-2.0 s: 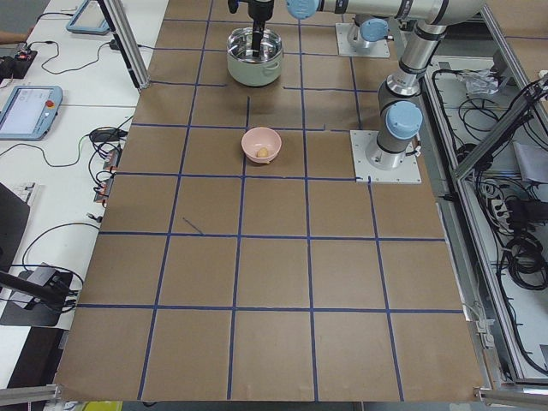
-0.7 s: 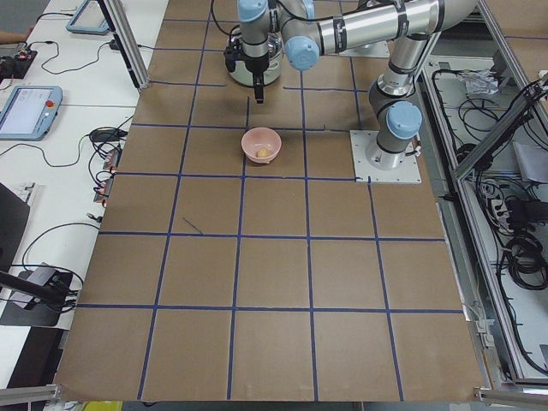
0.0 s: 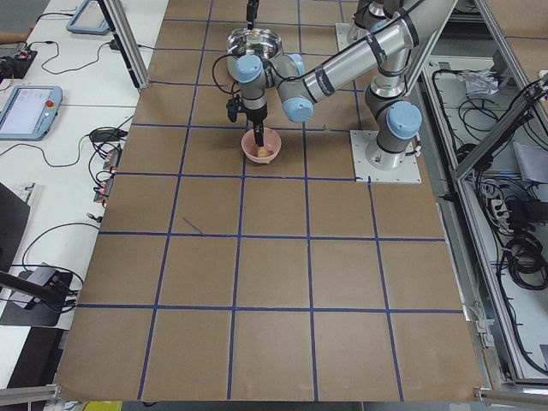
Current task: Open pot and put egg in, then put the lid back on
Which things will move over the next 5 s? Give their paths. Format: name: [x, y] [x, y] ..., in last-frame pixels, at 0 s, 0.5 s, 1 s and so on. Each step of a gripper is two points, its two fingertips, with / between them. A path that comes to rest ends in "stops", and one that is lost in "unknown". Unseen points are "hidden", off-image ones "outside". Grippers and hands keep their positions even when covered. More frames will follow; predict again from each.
brown egg: [263, 152] [263, 152] [263, 152] [263, 152] [263, 152] [263, 152] [262, 150] [260, 143] [253, 113] [247, 77] [245, 44]
robot's left gripper: [261, 146]/[261, 128] [264, 151]/[263, 133] [265, 153]/[264, 136] [266, 154]/[264, 136] [266, 153]/[264, 138] [266, 154]/[265, 142] [266, 153]/[264, 143] [262, 150]/[261, 140] [255, 121]/[255, 111] [241, 81]/[243, 72] [240, 49]/[244, 41]
robot's right gripper: [249, 30]/[253, 19] [252, 39]/[256, 28] [252, 41]/[255, 31] [252, 40]/[254, 34] [250, 25]/[251, 20] outside outside stops

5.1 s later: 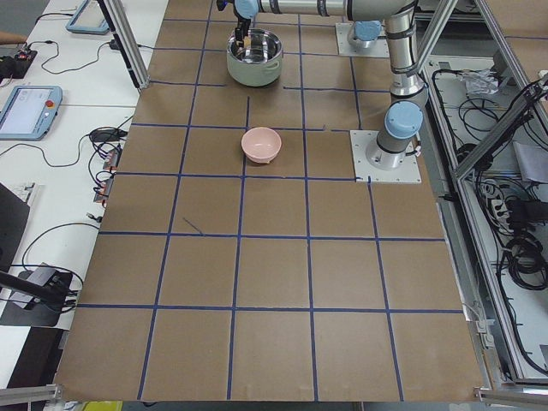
brown egg: [245, 40] [249, 49] [253, 59] hidden hidden hidden hidden hidden hidden hidden hidden
glass pot lid: hidden hidden hidden hidden [263, 9] [258, 26] [255, 35] [254, 39] stops
robot's left gripper: [241, 48]/[245, 40] [252, 58]/[255, 51] [250, 50]/[256, 39] [257, 37]/[263, 22] [261, 50]/[263, 33] [260, 57]/[261, 40] stops
robot's right gripper: outside outside outside outside [263, 2]/outside [257, 22]/[258, 16] [254, 34]/[254, 27] [254, 37]/[253, 31] stops

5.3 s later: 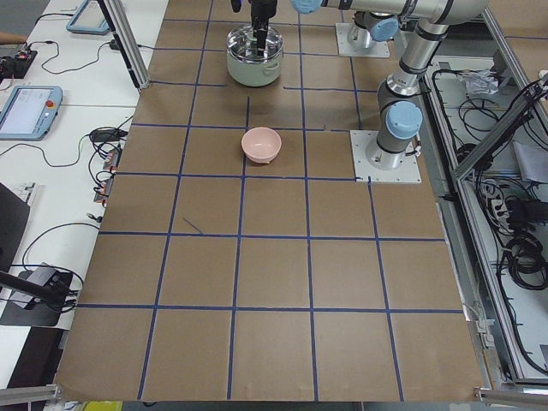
robot's right gripper: [255, 37]/[253, 31] [254, 37]/[253, 31] [255, 38]/[253, 31] [254, 38]/[253, 32] [254, 38]/[253, 32] [254, 38]/[253, 32] [254, 38]/[253, 32] [254, 38]/[253, 31] [253, 36]/[251, 27] [253, 8]/outside outside

